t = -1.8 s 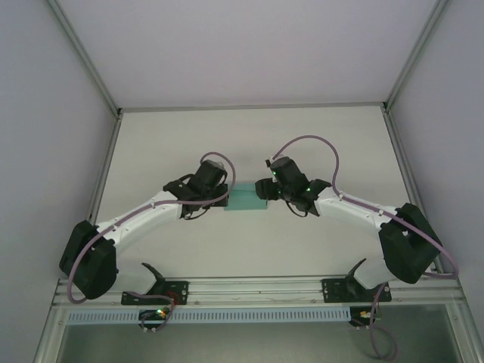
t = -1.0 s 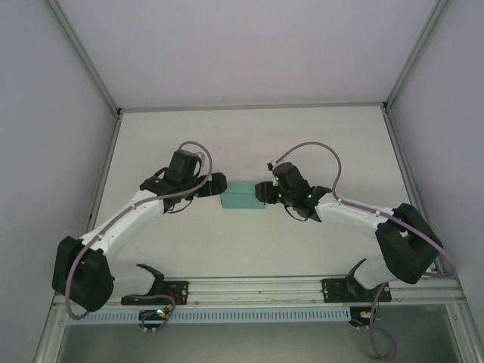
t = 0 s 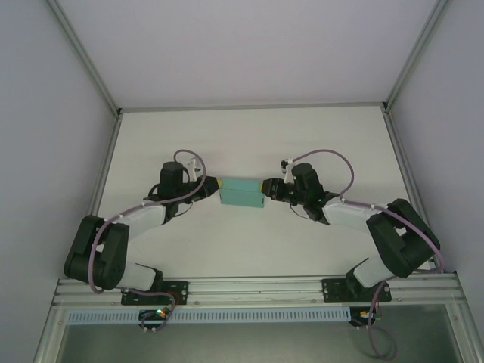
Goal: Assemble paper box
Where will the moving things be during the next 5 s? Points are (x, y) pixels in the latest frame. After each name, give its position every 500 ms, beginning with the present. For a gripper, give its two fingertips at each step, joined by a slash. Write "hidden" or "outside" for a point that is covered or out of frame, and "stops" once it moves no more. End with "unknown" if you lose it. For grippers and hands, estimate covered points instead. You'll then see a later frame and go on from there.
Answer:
teal paper box: (242, 192) (244, 193) (245, 194) (246, 194) (248, 193) (249, 192) (249, 192) (250, 192) (250, 191) (256, 185) (272, 168)
robot's left gripper: (210, 182)/(210, 182) (211, 182)/(211, 182) (200, 184)/(216, 180) (195, 180)/(219, 176) (205, 181)/(224, 177) (219, 175)/(223, 175) (222, 176)/(223, 176) (220, 176)/(224, 176) (219, 177)/(225, 176) (204, 181)/(226, 178) (164, 192)/(190, 185)
robot's right gripper: (262, 185)/(265, 185) (264, 186)/(266, 186) (261, 183)/(275, 185) (255, 173)/(276, 164) (255, 188)/(273, 187) (258, 186)/(267, 187) (260, 189)/(279, 190) (247, 187)/(261, 168) (248, 196)/(256, 180) (252, 189)/(256, 181) (278, 169)/(282, 161)

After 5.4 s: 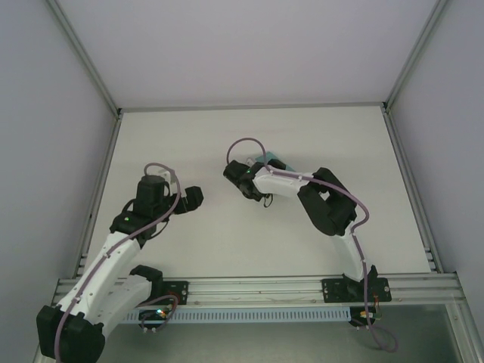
robot's left gripper: (158, 199)/(185, 192) (158, 200)/(185, 193) (214, 188)/(233, 189) (246, 182)/(261, 183) (251, 182)/(265, 182) (255, 176)/(258, 176) (253, 174)/(258, 173) (250, 180)/(265, 178) (248, 189)/(266, 187) (252, 189)/(259, 187) (252, 188)/(259, 187)
robot's right gripper: (271, 182)/(280, 166) (263, 206)/(276, 183) (273, 160)/(293, 149) (272, 166)/(287, 164) (274, 172)/(284, 172) (275, 168)/(284, 169) (276, 167)/(284, 168) (275, 170)/(282, 171) (272, 175)/(278, 176) stops

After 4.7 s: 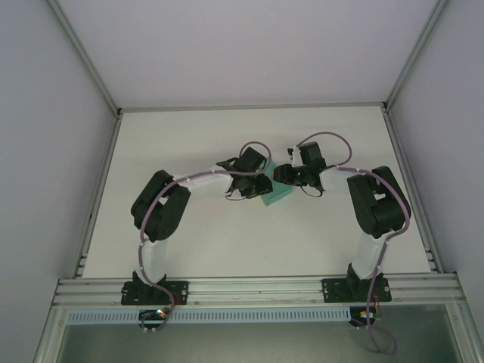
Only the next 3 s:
robot's left gripper: (252, 188)/(259, 187) (251, 189)/(260, 187) (246, 190)/(263, 188) (248, 193)/(268, 193) (245, 191)/(271, 191) (133, 179)/(159, 166) (115, 204)/(140, 192)
robot's right gripper: (272, 175)/(278, 176) (270, 174)/(280, 175) (265, 175)/(276, 175) (259, 174)/(272, 171) (261, 159)/(279, 154) (313, 158)/(338, 156) (320, 171)/(344, 170)

